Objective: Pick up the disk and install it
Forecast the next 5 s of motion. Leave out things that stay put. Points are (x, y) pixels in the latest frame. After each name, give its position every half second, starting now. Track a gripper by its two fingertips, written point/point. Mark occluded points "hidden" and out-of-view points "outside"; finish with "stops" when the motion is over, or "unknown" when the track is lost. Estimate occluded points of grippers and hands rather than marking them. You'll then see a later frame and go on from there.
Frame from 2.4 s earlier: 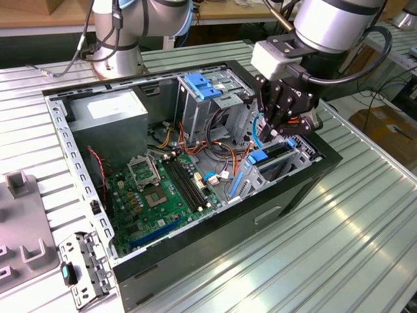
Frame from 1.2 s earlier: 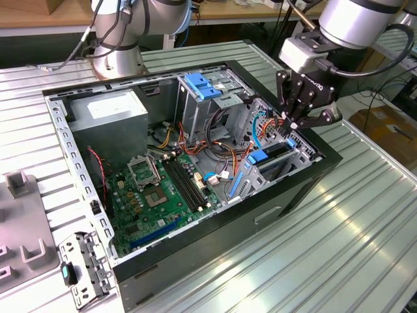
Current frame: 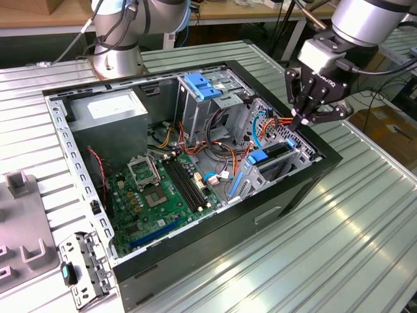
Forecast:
gripper: (297, 125)/(297, 125) (298, 125)/(298, 125) (298, 123)/(299, 123) (299, 123)/(299, 123) (298, 123)/(299, 123) (298, 123)/(298, 123) (298, 123)/(298, 123) (298, 121)/(298, 121) (299, 119)/(299, 119) (299, 117)/(304, 119) (299, 116)/(306, 118)

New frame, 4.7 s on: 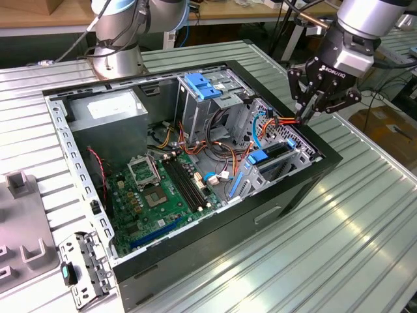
gripper: (298, 116)/(305, 119) (300, 115)/(307, 118) (305, 113)/(311, 115) (306, 112)/(312, 114) (303, 112)/(310, 114) (302, 113)/(308, 115) (300, 114)/(307, 115) (297, 115)/(307, 117) (298, 116)/(304, 118) stops

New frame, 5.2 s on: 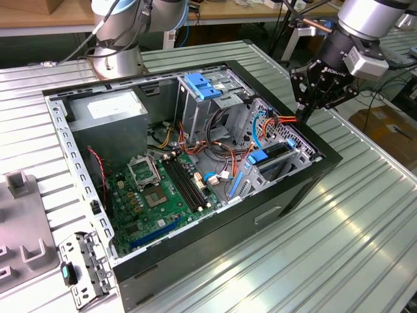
gripper: (299, 115)/(302, 116) (299, 116)/(302, 117) (296, 117)/(299, 118) (295, 117)/(298, 118) (295, 117)/(299, 118) (294, 118)/(297, 119) stops

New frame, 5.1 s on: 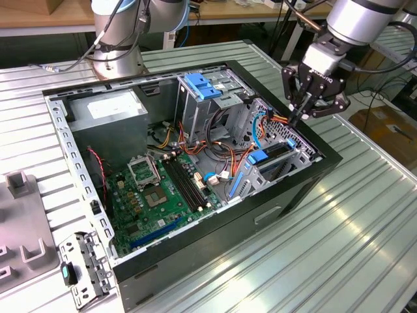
multicolored power cable with black connector: (276, 121) (274, 122) (273, 122) (272, 122) (272, 122) (272, 123) (272, 123) (272, 125) (271, 126) stops
gripper: (293, 120)/(295, 122) (289, 121)/(292, 123) (288, 122)/(290, 124) (287, 122)/(290, 124) (286, 123)/(288, 125) (286, 123)/(288, 125) (288, 125)/(291, 127) (288, 126)/(290, 128) (287, 127)/(290, 129) (283, 129)/(285, 131) (283, 130)/(286, 133)

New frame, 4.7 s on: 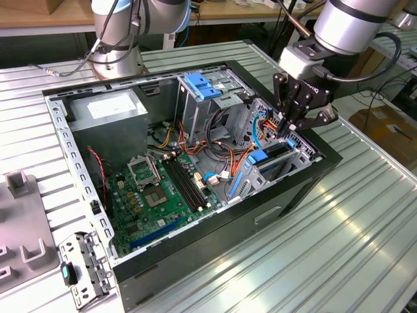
gripper: (283, 129)/(285, 132) (283, 131)/(285, 133) (281, 134)/(283, 136) (281, 135)/(283, 137) (281, 136)/(283, 138) stops

